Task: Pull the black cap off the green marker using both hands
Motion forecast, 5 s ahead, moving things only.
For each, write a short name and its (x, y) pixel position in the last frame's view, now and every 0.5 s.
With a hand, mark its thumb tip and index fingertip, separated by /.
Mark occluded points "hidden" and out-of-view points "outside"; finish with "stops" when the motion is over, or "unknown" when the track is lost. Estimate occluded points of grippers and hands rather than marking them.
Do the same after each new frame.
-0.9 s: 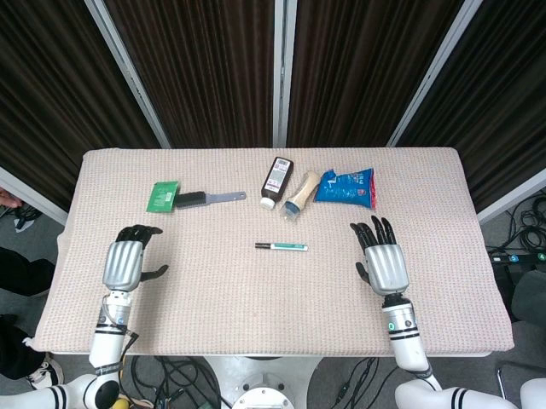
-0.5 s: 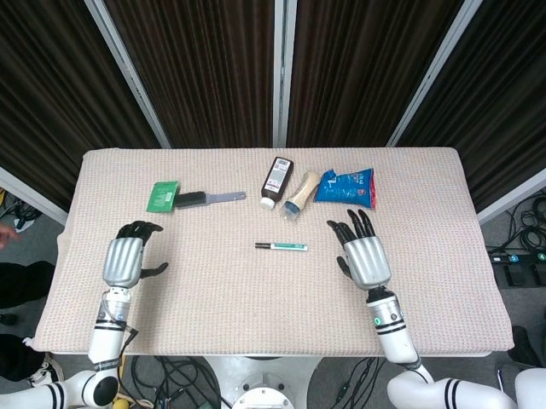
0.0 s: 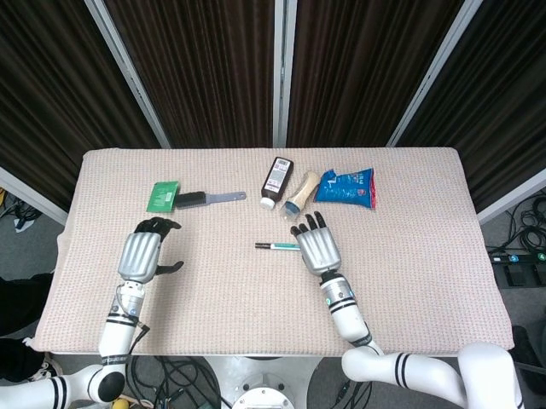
green and white marker: (285, 246) (285, 246) (285, 246) (285, 246) (286, 246) (286, 239) (283, 230) (271, 234) (261, 239) stops
black marker cap: (263, 245) (263, 245) (263, 245) (263, 246) (263, 247) (263, 240) (259, 230) (248, 235) (238, 239) stops
left robot hand: (183, 262)/(180, 227) (183, 260)/(182, 224) (183, 259)/(183, 224) (182, 259)/(183, 225) (182, 260)/(183, 226) (189, 257)/(191, 225) (214, 250)/(217, 220) (231, 246)/(234, 222) (236, 247)/(237, 229) (237, 246)/(237, 233) (236, 244)/(236, 236)
right robot hand: (301, 251)/(292, 230) (295, 251)/(288, 233) (293, 250)/(286, 234) (292, 250)/(285, 236) (291, 249)/(286, 238) (293, 243)/(288, 232) (290, 234)/(285, 223) (278, 238)/(273, 227) (268, 243)/(264, 231) stops

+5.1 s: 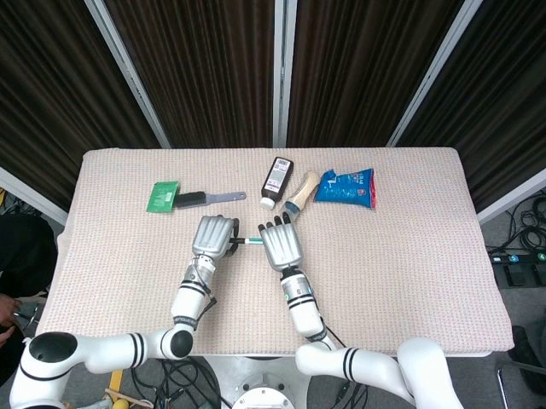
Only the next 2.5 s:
green and white marker: (260, 241) (260, 240) (268, 242) (284, 247) (292, 256) (291, 260)
black marker cap: (237, 240) (237, 241) (231, 241) (223, 249) (217, 256) (216, 256)
left robot hand: (236, 244)/(235, 237) (237, 244)/(235, 237) (232, 244)/(229, 238) (223, 252)/(221, 246) (216, 257)/(216, 238) (181, 267)/(181, 236)
right robot hand: (266, 245)/(262, 233) (267, 244)/(262, 233) (275, 246)/(270, 234) (291, 250)/(287, 239) (301, 259)/(293, 236) (345, 274)/(337, 235)

